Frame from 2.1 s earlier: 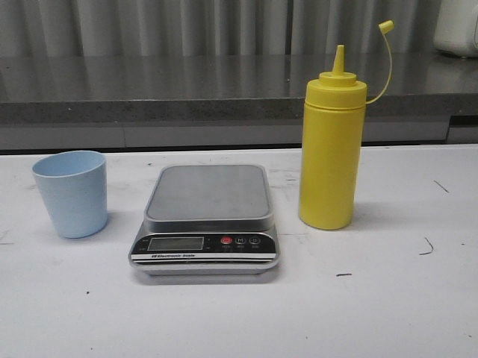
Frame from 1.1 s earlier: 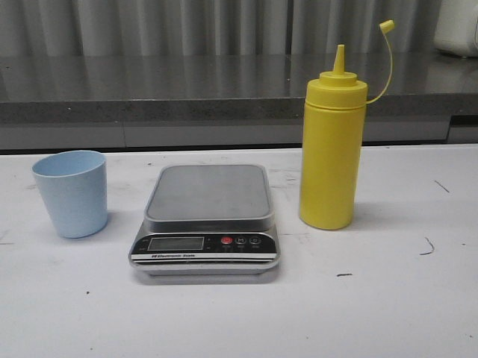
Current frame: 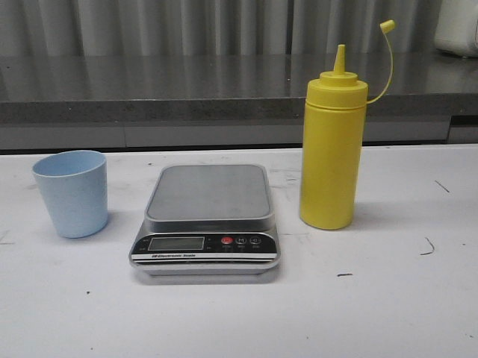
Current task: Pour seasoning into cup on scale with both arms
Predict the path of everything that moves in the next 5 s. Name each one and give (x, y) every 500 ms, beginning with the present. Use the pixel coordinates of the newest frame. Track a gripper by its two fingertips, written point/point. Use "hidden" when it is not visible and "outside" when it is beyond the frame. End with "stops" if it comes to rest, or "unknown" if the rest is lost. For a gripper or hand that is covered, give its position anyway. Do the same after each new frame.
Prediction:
light blue plastic cup: (72, 193) (72, 193) (72, 193) (72, 193) (72, 193) (72, 193) (71, 191) (89, 173) (183, 110) (199, 141) (202, 150)
robot's left gripper: outside outside outside outside outside/(33, 131) (17, 180)/(58, 182) (37, 189)/(52, 189) (58, 170)/(60, 170) (172, 93)/(174, 93) (186, 135)/(187, 135) (184, 139)/(187, 139)

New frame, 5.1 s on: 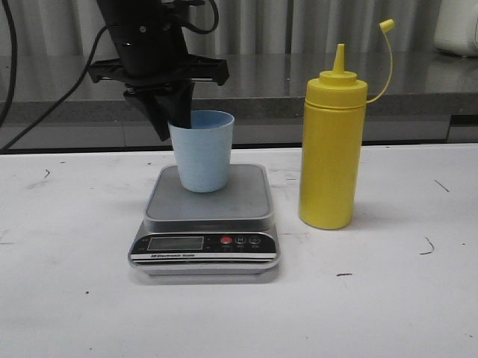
robot's left gripper: (179, 139)/(191, 140) (155, 80)/(186, 79) outside outside stops
robot's right gripper: outside outside outside outside outside outside outside outside (394, 111)/(452, 97) (353, 163)/(405, 150) (318, 171)/(366, 158)

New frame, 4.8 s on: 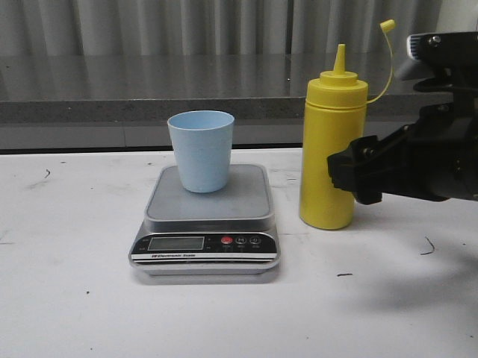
yellow squeeze bottle: (332, 147) (332, 147) (332, 147) (332, 147) (339, 148) (338, 105) (310, 57) (303, 46) (330, 46) (306, 30) (306, 26)
robot's right gripper: (331, 162)/(381, 150) (309, 178)/(355, 165) (294, 132)/(340, 123) (291, 151)/(334, 143) (296, 155)/(333, 145) (304, 131)/(331, 101) (290, 80)/(306, 46) (290, 68)/(301, 36) (320, 68)/(322, 32) (302, 47)/(290, 8) (304, 43)/(286, 6)

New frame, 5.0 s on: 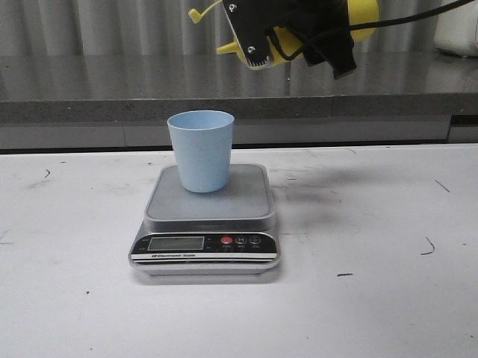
yellow squeeze bottle: (305, 26) (311, 31) (339, 28) (386, 38) (400, 75) (389, 99) (378, 123) (374, 134) (377, 136) stops
robot's right gripper: (304, 43)/(286, 6) (300, 44)/(290, 4) (314, 33)/outside (346, 44)/(382, 26) (350, 95)/(385, 86) (338, 122)/(371, 114) (336, 140)/(368, 134) (339, 133)/(378, 125) (362, 149)/(406, 139) (451, 152)/outside outside

